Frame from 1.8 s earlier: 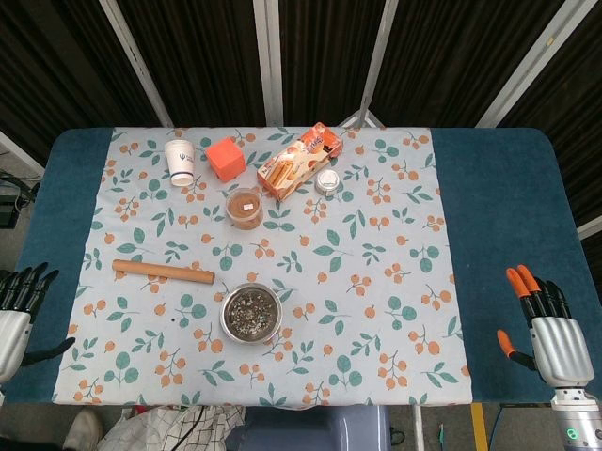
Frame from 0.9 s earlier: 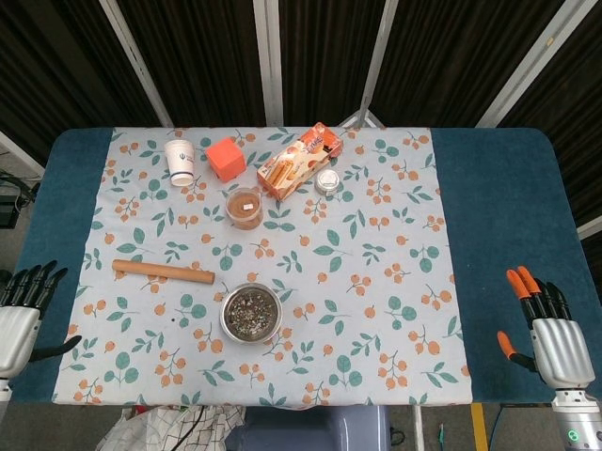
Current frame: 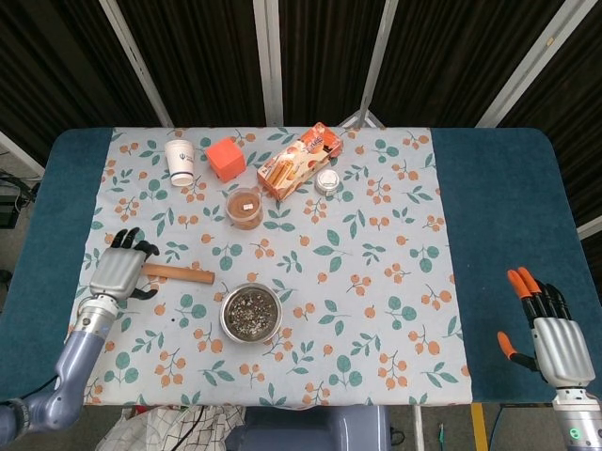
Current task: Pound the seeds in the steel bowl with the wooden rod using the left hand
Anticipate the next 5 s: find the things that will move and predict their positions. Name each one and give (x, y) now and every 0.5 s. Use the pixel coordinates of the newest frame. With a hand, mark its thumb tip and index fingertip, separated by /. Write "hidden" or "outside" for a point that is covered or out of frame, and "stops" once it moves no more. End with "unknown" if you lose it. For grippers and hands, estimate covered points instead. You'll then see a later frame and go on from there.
wooden rod: (164, 272) (164, 272) (164, 272) (164, 272) (164, 271) (165, 270) (169, 275) (186, 271) (213, 273) (239, 285) (258, 296)
left robot hand: (156, 291)/(157, 253) (181, 289)/(184, 258) (200, 288)/(203, 264) (204, 286)/(207, 266) (203, 282)/(204, 264) (206, 279)/(207, 265) (211, 277)/(212, 262) (226, 274)/(227, 259) (246, 278)/(248, 261) (258, 290)/(263, 271) (262, 301)/(271, 282)

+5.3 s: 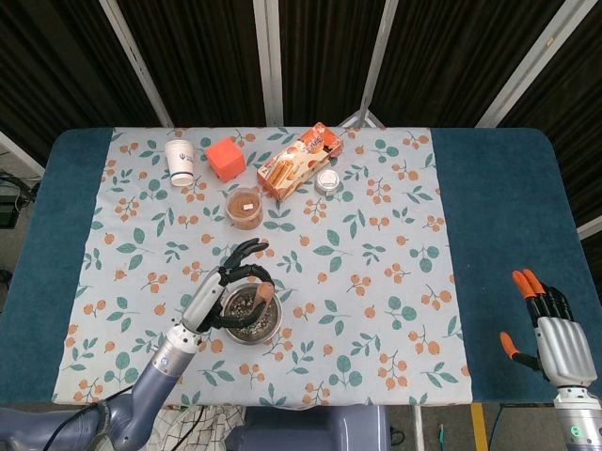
wooden rod: (262, 300) (262, 300) (257, 303) (255, 303) (259, 303) (260, 304) (259, 305) (263, 304) (252, 289) (214, 256) (188, 251)
left robot hand: (263, 303)/(273, 287) (266, 302)/(275, 285) (262, 306)/(271, 289) (261, 305)/(268, 288) (265, 306)/(273, 289) (267, 306)/(276, 290) (266, 308)/(276, 290) (271, 308)/(280, 290) (268, 296)/(275, 279) (246, 264)/(250, 248) (226, 257)/(228, 241)

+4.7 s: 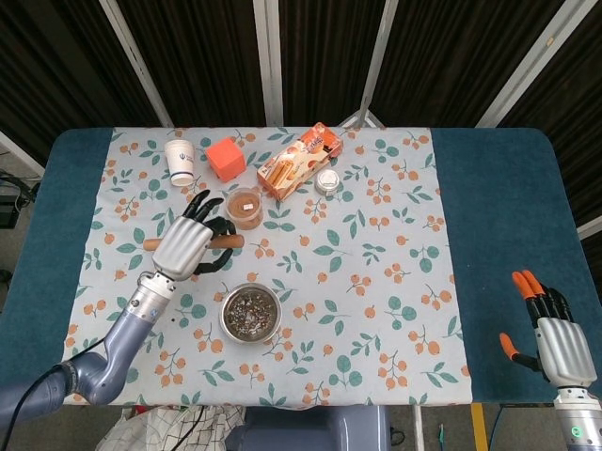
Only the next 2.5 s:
wooden rod: (194, 243) (185, 256) (181, 266) stops
left robot hand: (230, 250)/(233, 234) (223, 262)/(225, 246) (217, 272)/(221, 254) (213, 279)/(219, 250) (181, 296)/(183, 247) (138, 319)/(134, 253)

